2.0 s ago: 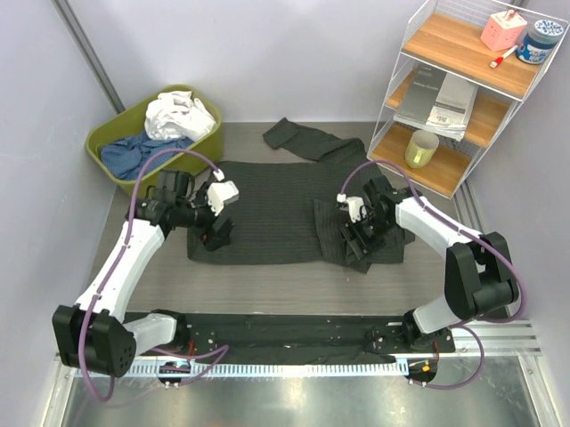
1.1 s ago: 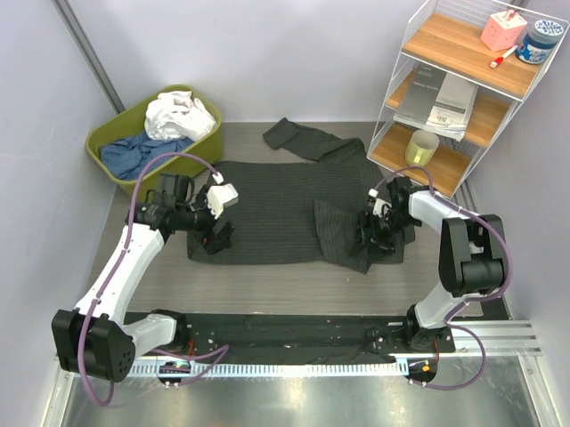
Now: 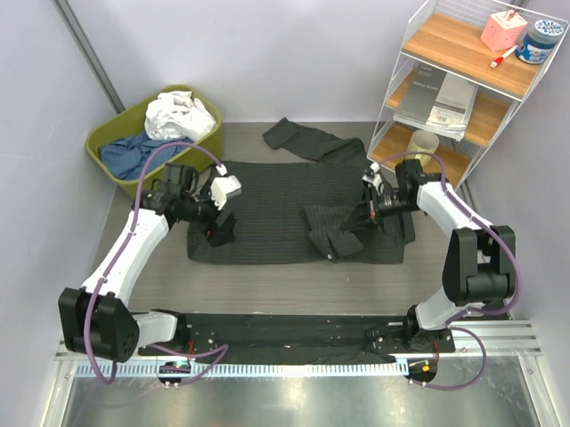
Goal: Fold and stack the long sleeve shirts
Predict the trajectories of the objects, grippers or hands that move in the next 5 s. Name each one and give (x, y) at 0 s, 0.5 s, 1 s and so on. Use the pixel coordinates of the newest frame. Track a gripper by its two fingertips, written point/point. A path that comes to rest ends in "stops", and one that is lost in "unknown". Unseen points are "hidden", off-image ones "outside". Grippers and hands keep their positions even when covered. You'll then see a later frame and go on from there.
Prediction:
robot's left gripper: (221, 216)/(235, 238) (255, 198)/(273, 216) (283, 174)/(309, 190) (258, 178)/(284, 182) (251, 189)/(275, 188) (271, 180)/(291, 179) (275, 195)/(290, 179) (284, 198)/(296, 176) (290, 186)/(296, 169) (292, 175)/(292, 175) (287, 177)/(312, 184)
robot's right gripper: (342, 229)/(342, 229) (330, 185)/(330, 185) (313, 174)/(313, 175) (312, 179)/(313, 182) (298, 163)/(305, 176) (305, 171)/(310, 178) (303, 172)/(303, 172) (300, 159)/(300, 159) (297, 171)/(297, 171) (300, 177)/(300, 177) (303, 171)/(303, 171)

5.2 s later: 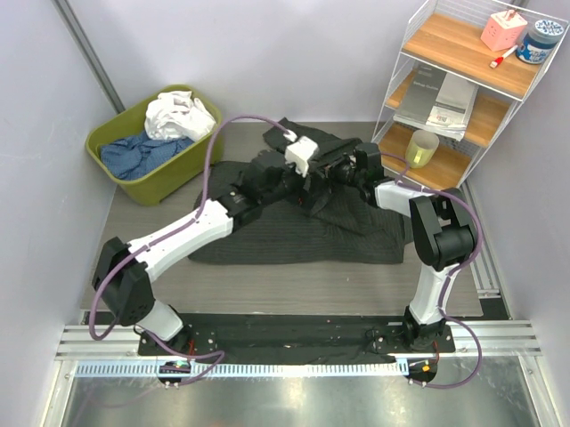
robot's left gripper: (298, 174)/(321, 190) (287, 182)/(308, 199) (292, 182)/(314, 197) (295, 183)/(298, 185) (287, 160)/(287, 160) (298, 121)/(298, 121) (301, 106)/(301, 106) (288, 112)/(288, 112) (268, 148)/(268, 148) (245, 219)/(245, 219) (237, 221)/(237, 221)
robot's right gripper: (304, 174)/(304, 174) (303, 172)/(303, 172) (303, 171)/(303, 171) (303, 171)/(303, 171) (310, 169)/(311, 176) (339, 159)/(343, 176) (357, 193)/(360, 194) (353, 218)/(354, 219) (363, 224)/(363, 224) (375, 228)/(377, 228) (377, 230)/(382, 229)

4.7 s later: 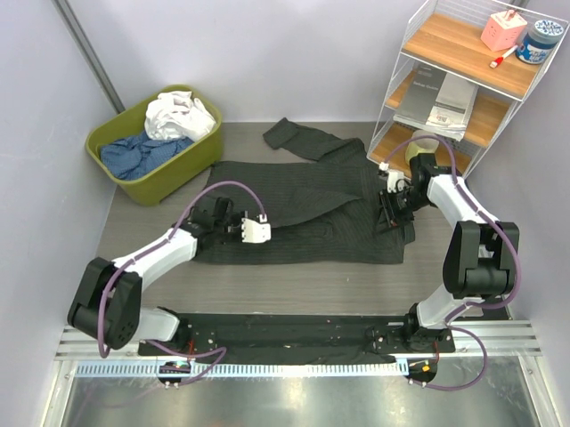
dark pinstriped long sleeve shirt: (302, 202) (302, 202) (302, 202) (302, 202) (302, 202) (302, 202) (302, 202) (302, 202) (303, 208) (303, 231) (303, 231)
robot's left gripper: (242, 226)/(242, 226) (233, 222)/(233, 229) (215, 212)/(225, 227) (214, 235)/(223, 237) (220, 236)/(230, 236) (227, 232)/(227, 232) (216, 213)/(216, 213) (203, 217)/(217, 223) (207, 233)/(217, 241) (195, 259)/(205, 271) (218, 188)/(229, 199)
robot's right gripper: (376, 232)/(380, 231) (377, 226)/(382, 225) (367, 217)/(373, 216) (356, 219)/(362, 217) (357, 220)/(363, 218) (357, 220)/(364, 219) (358, 221)/(365, 219) (355, 232)/(361, 229) (369, 243)/(374, 238) (375, 273)/(378, 267) (374, 199)/(379, 197)

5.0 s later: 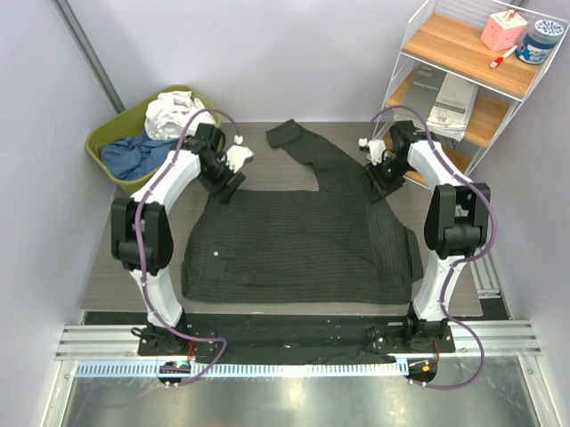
dark pinstriped long sleeve shirt: (303, 231) (303, 231) (303, 231) (303, 231) (303, 231) (303, 230) (303, 238) (305, 246) stops
robot's left gripper: (217, 191)/(228, 202) (217, 175)/(229, 186) (214, 170)/(227, 181) (219, 180)/(225, 189) (220, 189)/(221, 190) (215, 181)/(215, 181) (206, 204)/(206, 204) (203, 238)/(203, 239) (199, 232)/(200, 242) (198, 162)/(219, 187) (197, 160)/(222, 179)
robot's right gripper: (373, 202)/(378, 199) (372, 186)/(377, 184) (369, 184)/(372, 183) (368, 184)/(368, 184) (367, 185)/(367, 185) (369, 168)/(369, 168) (377, 194)/(377, 194) (377, 229)/(377, 229) (375, 233)/(382, 226) (348, 185)/(359, 177) (327, 165)/(340, 159)

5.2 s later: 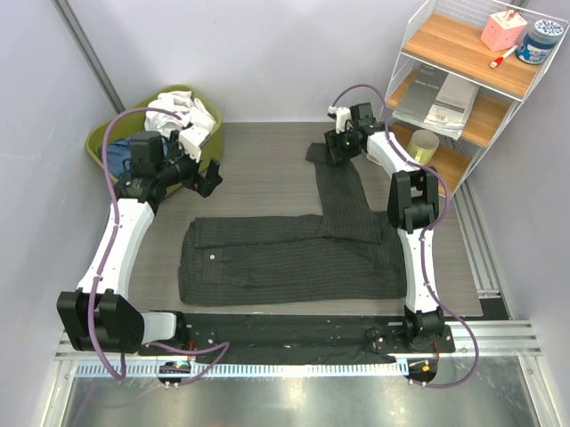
dark pinstriped long sleeve shirt: (305, 247) (305, 247) (305, 247) (305, 246) (305, 245) (304, 247) (304, 248) (304, 250) (303, 253) (300, 258) (299, 260)
robot's left gripper: (197, 159)/(222, 178) (207, 160)/(229, 182) (204, 159)/(227, 181) (210, 153)/(233, 176) (266, 154)/(285, 184) (282, 151)/(299, 182) (279, 141)/(296, 166) (293, 157)/(294, 158) (285, 190)/(285, 190) (301, 283)/(301, 283) (303, 238)/(303, 238)
robot's right gripper: (327, 162)/(339, 157) (332, 162)/(343, 159) (332, 162)/(334, 161) (321, 151)/(321, 151) (317, 140)/(317, 140) (307, 146)/(307, 146) (304, 149)/(304, 149) (303, 152)/(303, 152) (349, 162)/(360, 161) (358, 186)/(368, 183) (347, 213)/(356, 211)

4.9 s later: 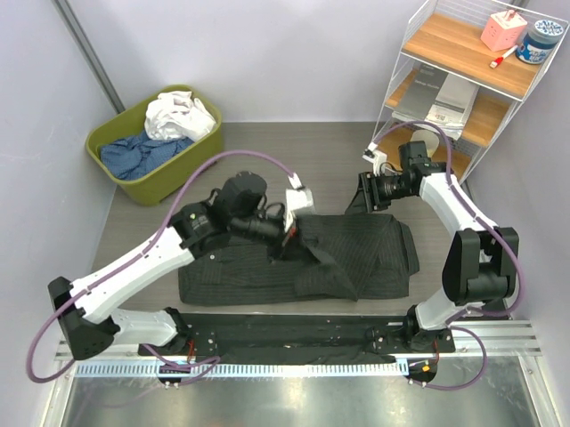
dark pinstriped long sleeve shirt: (299, 260) (299, 260) (299, 260) (291, 252) (277, 239) (263, 226) (261, 224) (265, 225) (297, 236) (299, 226) (298, 218)
robot's left gripper: (313, 257)/(313, 257) (256, 234)/(256, 234) (230, 238)/(230, 238) (210, 246)/(221, 239) (211, 222)/(230, 229) (192, 225)/(214, 236) (203, 239)/(216, 255) (219, 252)/(223, 270) (275, 272)/(279, 292) (243, 239)/(257, 261) (229, 225)/(244, 253)
robot's right gripper: (347, 213)/(355, 211) (349, 219)/(357, 217) (350, 228)/(358, 227) (352, 230)/(359, 227) (358, 256)/(364, 251) (343, 220)/(347, 215) (307, 170)/(316, 156) (334, 175)/(345, 169) (331, 189)/(337, 186) (313, 182)/(318, 178) (319, 167)/(336, 146)

